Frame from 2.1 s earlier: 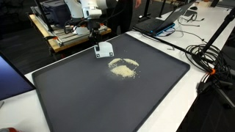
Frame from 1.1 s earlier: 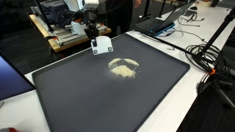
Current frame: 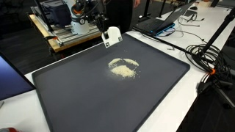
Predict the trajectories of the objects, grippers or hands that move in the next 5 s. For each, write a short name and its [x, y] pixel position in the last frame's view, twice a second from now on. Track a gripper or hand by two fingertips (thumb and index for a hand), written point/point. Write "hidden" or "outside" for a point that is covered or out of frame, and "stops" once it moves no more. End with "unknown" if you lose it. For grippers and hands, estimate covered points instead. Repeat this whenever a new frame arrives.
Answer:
white scraper with markers: [112, 37] [115, 31] [122, 24] [125, 28] [129, 31] [131, 37] [133, 44] [133, 50] [135, 50] [137, 52] [134, 53]
bystander's hand: [135, 4]/[134, 7] [134, 4]/[134, 7] [135, 4]/[135, 7] [136, 4]/[135, 7] [137, 4]/[137, 7] outside outside outside outside [140, 2]/[140, 5] [140, 4]/[140, 7]
gripper: [107, 39]/[107, 39] [111, 32]/[110, 32] [116, 24]/[116, 24] [119, 29]/[119, 29] [121, 31]/[121, 31] [123, 36]/[123, 36] [128, 43]/[128, 43] [129, 48]/[129, 48] [132, 46]/[132, 46] [134, 48]/[134, 48] [131, 49]/[131, 49]

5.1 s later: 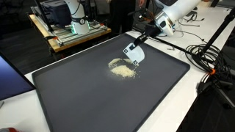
white scraper with markers: [134, 54] [129, 53] [125, 51] [128, 49] [130, 47] [132, 47] [134, 49] [141, 48] [144, 41] [136, 40] [124, 44]
gripper: [130, 49]/[131, 49] [126, 49]/[126, 49] [119, 48]/[119, 47] [122, 47]/[122, 46] [124, 46]/[124, 45] [127, 46]/[128, 46] [128, 48]/[128, 47] [134, 49]/[134, 48] [132, 40]/[132, 40] [129, 38]/[129, 38] [112, 44]/[112, 43]

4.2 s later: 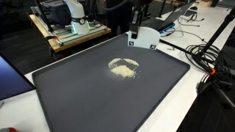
white scraper with markers: [144, 38] [131, 42] [119, 46] [111, 50] [118, 57] [119, 64] [115, 67] [111, 69] [114, 63] [119, 54] [126, 51]
gripper: [133, 38]/[133, 38] [122, 40]/[122, 40] [105, 45]/[106, 45] [105, 46]/[105, 46] [114, 55]/[114, 54] [114, 61]/[115, 61] [112, 63]/[112, 63] [107, 65]/[107, 65] [109, 61]/[110, 61] [114, 51]/[114, 51] [121, 49]/[121, 49]

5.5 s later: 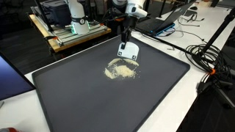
white scraper with markers: [128, 51] [129, 50] [130, 50] [130, 48] [129, 46] [125, 47] [116, 53] [108, 59] [102, 62] [99, 61] [101, 61]
gripper: [123, 49]/[123, 49] [126, 49]/[126, 49] [125, 50]/[125, 50] [121, 49]/[121, 49] [123, 42]/[124, 41] [119, 47]/[119, 47] [109, 52]/[110, 52] [105, 55]/[106, 54] [100, 59]/[100, 59] [99, 58]/[99, 57] [102, 58]/[102, 57]

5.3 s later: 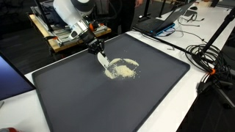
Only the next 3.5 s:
white scraper with markers: [103, 60] [105, 59] [108, 56] [115, 51] [127, 42] [136, 42] [137, 39] [132, 25]
gripper: [104, 57]/[105, 57] [105, 57]/[105, 56] [107, 55]/[107, 55] [109, 50]/[110, 50] [121, 38]/[121, 38] [129, 41]/[129, 41] [130, 39]/[130, 39] [124, 23]/[124, 23]

